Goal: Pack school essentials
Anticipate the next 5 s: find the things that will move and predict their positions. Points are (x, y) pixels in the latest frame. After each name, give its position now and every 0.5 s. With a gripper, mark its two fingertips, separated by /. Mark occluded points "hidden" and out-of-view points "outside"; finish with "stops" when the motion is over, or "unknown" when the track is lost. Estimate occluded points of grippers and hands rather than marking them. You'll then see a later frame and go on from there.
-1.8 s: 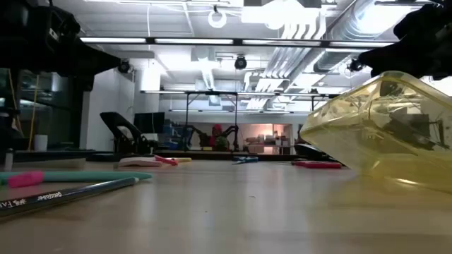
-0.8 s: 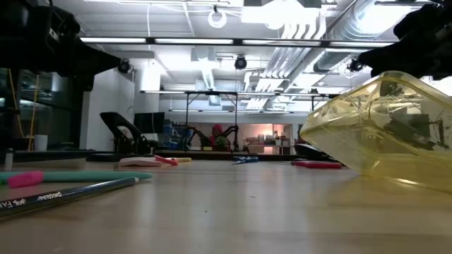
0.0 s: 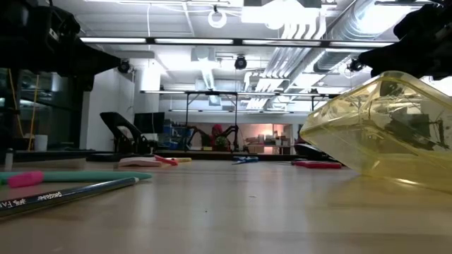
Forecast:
robot's left gripper: (122, 52)/(122, 52) (122, 52)/(122, 52) (122, 52)/(122, 52) (122, 52)/(122, 52) (122, 52)/(122, 52) (122, 50)/(122, 50) outside outside outside outside outside
robot's right gripper: (359, 60)/(359, 60) (359, 60)/(359, 60) (359, 60)/(359, 60) (359, 60)/(359, 60) (366, 0)/(366, 0) outside (283, 3)/(283, 3) (277, 37)/(277, 37) (298, 106)/(309, 112) (312, 152)/(325, 153) (317, 169)/(330, 168)

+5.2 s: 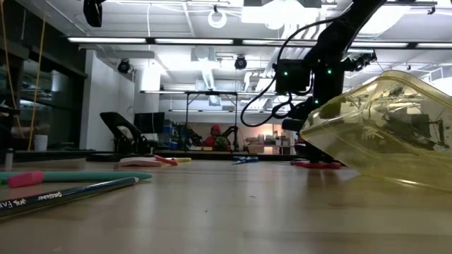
red scissors: (314, 164) (313, 154) (312, 111) (313, 34) (304, 6) (299, 6) (365, 40) (417, 86) (419, 109) (402, 115) (394, 144)
translucent yellow pencil case: (388, 131) (388, 131) (388, 131) (388, 131) (388, 131) (388, 131) (388, 131) (388, 131) (387, 133) (384, 141) (381, 153)
robot's right gripper: (319, 171)/(329, 169) (324, 161)/(326, 160) (315, 110)/(316, 111) (320, 32)/(320, 35) outside/(303, 2) (302, 5)/(302, 5) (376, 45)/(376, 46) outside outside (413, 101)/(413, 101) (408, 128)/(409, 129)

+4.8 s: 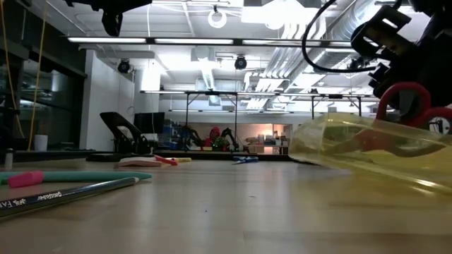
red scissors: (395, 131) (393, 164) (392, 178) stops
translucent yellow pencil case: (381, 150) (381, 158) (381, 161) stops
robot's left gripper: outside outside outside outside outside outside (162, 9)/(161, 3) (121, 97)/(109, 83) (106, 155)/(92, 149) (102, 172)/(94, 175) (99, 173)/(99, 173)
robot's right gripper: (408, 123)/(408, 123) (394, 124)/(413, 135) (361, 69)/(377, 87) outside/(274, 6) outside/(267, 1) outside outside outside outside/(267, 4) outside/(268, 8) outside/(268, 9)

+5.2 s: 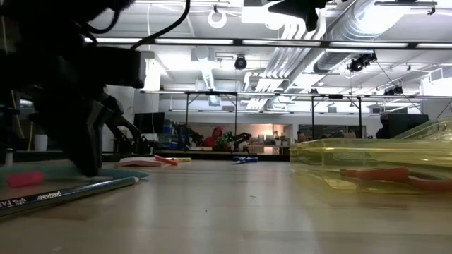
teal pen: (71, 173) (136, 48) (167, 6) (172, 8) (206, 8) (236, 8) (238, 13) (240, 13) (262, 11) (290, 9) (305, 35)
robot's left gripper: (106, 157)/(105, 158) (163, 27)/(163, 26) outside outside outside outside outside outside outside outside outside
robot's right gripper: outside/(268, 9) (268, 3)/(269, 13) outside/(260, 8) outside/(248, 1) outside outside outside outside (262, 2)/(262, 3) outside (274, 26)/(274, 26)

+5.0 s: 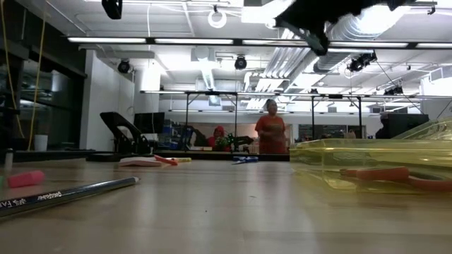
red scissors: (392, 179) (392, 179) (392, 179) (376, 172) (373, 175) (370, 177) stops
translucent yellow pencil case: (381, 162) (381, 162) (381, 162) (374, 155) (374, 158) stops
teal pen: (305, 35) (325, 83) (339, 131) (333, 149) (326, 163) (319, 177) stops
robot's left gripper: outside outside outside outside outside outside outside outside outside (171, 63)/(179, 57) (187, 125)/(198, 125)
robot's right gripper: (274, 26)/(274, 26) (299, 86)/(299, 86) (316, 143)/(316, 143) (305, 159)/(310, 163) (308, 153)/(313, 158) (307, 101)/(311, 106) (260, 3)/(260, 9) outside stops

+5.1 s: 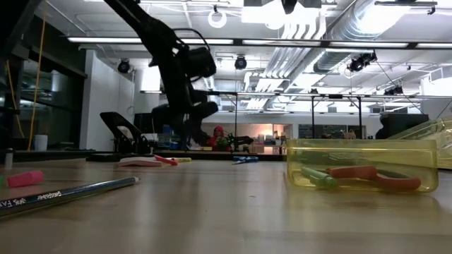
yellow highlighter: (177, 160) (180, 160) (188, 138) (187, 87) (170, 1) (165, 2) (182, 4) (200, 5) (209, 5) (228, 11) (268, 13)
robot's left gripper: (187, 131)/(198, 132) (179, 152)/(190, 153) (185, 153)/(185, 153) (202, 70)/(202, 70) outside outside outside outside outside outside outside

